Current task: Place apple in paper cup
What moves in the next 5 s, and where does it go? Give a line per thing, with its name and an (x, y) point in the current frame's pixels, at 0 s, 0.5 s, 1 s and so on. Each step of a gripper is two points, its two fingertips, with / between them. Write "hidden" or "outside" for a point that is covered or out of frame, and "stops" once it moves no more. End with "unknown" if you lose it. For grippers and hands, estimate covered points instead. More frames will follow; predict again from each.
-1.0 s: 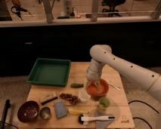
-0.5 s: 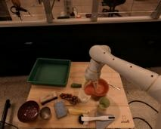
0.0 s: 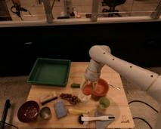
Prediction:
red apple: (88, 90) (84, 95) (84, 95) stops
robot's right gripper: (96, 91)/(78, 90) (96, 90)/(78, 89) (96, 90)/(78, 88) (97, 89)/(79, 87) (97, 88)/(79, 86) stops

